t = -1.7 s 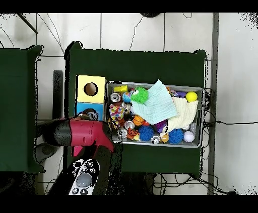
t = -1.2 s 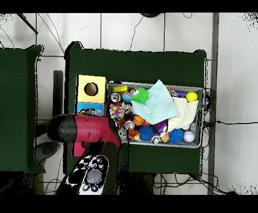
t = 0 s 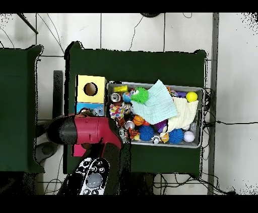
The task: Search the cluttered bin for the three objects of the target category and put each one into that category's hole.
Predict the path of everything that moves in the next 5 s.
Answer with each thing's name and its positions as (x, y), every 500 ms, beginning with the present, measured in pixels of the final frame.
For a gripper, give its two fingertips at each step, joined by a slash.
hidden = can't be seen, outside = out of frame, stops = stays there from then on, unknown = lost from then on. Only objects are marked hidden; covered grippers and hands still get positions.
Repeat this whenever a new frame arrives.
clear plastic bottle: (96, 112) (95, 111) (94, 111) (94, 112) (93, 115) (90, 120) (89, 123) (89, 124) (87, 125) (90, 118) (91, 116)
gripper: (97, 112)/(104, 117) (94, 109)/(101, 113) (93, 109)/(100, 113) (93, 110)/(100, 114) (93, 113)/(100, 117) (91, 120)/(98, 125) (88, 124)/(95, 128) (88, 124)/(95, 129) (86, 124)/(93, 129) (82, 126)/(89, 131) (83, 125)/(90, 130)

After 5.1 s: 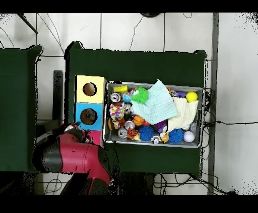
gripper: (84, 124)/(91, 130) (92, 115)/(99, 121) (104, 110)/(111, 116) (125, 103)/(132, 110) (148, 103)/(153, 110) (167, 97)/(172, 105) (177, 87)/(181, 94) (173, 79)/(178, 85) (159, 77)/(164, 83) (145, 80)/(151, 86) (146, 86)/(152, 91)

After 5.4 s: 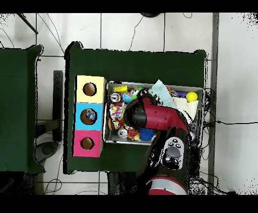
light blue cloth: (155, 103) (155, 103) (155, 103) (155, 103) (155, 103) (154, 104) (149, 110) (141, 115) (134, 119) (128, 123) (121, 126)
colourful spotted pouch: (117, 114) (117, 114) (117, 114) (117, 114) (117, 114) (117, 114) (115, 114) (114, 113) (112, 113) (109, 113) (108, 113)
small orange basketball: hidden hidden (139, 120) (139, 120) (139, 120) (138, 120) hidden (137, 127) hidden (139, 128) (139, 128)
gripper: (152, 90)/(158, 96) (159, 98)/(165, 104) (161, 106)/(166, 112) (160, 105)/(165, 110) (162, 107)/(162, 107) (158, 111)/(158, 111) (143, 116)/(143, 116) (131, 120)/(131, 120) (124, 123)/(124, 123) (117, 126)/(117, 126) (108, 130)/(108, 130)

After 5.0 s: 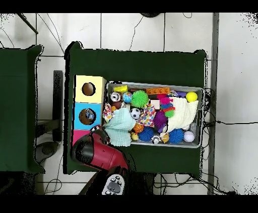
light blue cloth: (120, 127) (120, 127) (121, 126) (123, 125) (125, 125) (123, 126) stops
gripper: (107, 130)/(107, 130) (107, 131)/(107, 131) (108, 129)/(112, 136) (112, 127)/(116, 134) (120, 124)/(124, 131) (137, 121)/(141, 128) (151, 122)/(154, 130) (156, 123)/(159, 130) (165, 119)/(169, 126) (176, 116)/(180, 123) (177, 116)/(181, 122)

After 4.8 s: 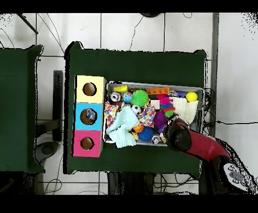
cream cloth: (181, 114) (183, 113) (183, 114) (183, 115) (173, 113) (164, 113) (155, 116) (144, 121) (141, 123) (138, 122) (137, 123)
striped spiky caterpillar toy: (166, 106) (166, 106) (166, 106) (165, 106) (158, 105) (152, 104) stops
green spiky ball: hidden hidden hidden (178, 106) (174, 106) (170, 106) (170, 109) (168, 110) (168, 110) (174, 110) (174, 110)
gripper: (178, 116)/(182, 122) (183, 113)/(187, 119) (179, 114)/(181, 117) (179, 115)/(179, 116) (169, 113)/(169, 113) (155, 114)/(155, 115) (146, 120)/(146, 120) (136, 124)/(136, 125) (136, 125)/(137, 126) (136, 123)/(141, 129) (149, 124)/(153, 131)

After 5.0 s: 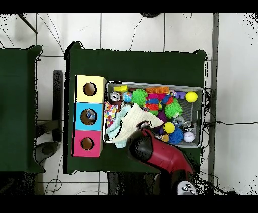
gripper: (149, 124)/(153, 131) (167, 125)/(171, 132) (173, 116)/(177, 123) (175, 103)/(179, 109) (176, 97)/(180, 103) (173, 98)/(177, 104) (171, 99)/(175, 105) (171, 99)/(175, 104) (174, 98)/(178, 104) (177, 98)/(182, 104) (177, 102)/(181, 108)

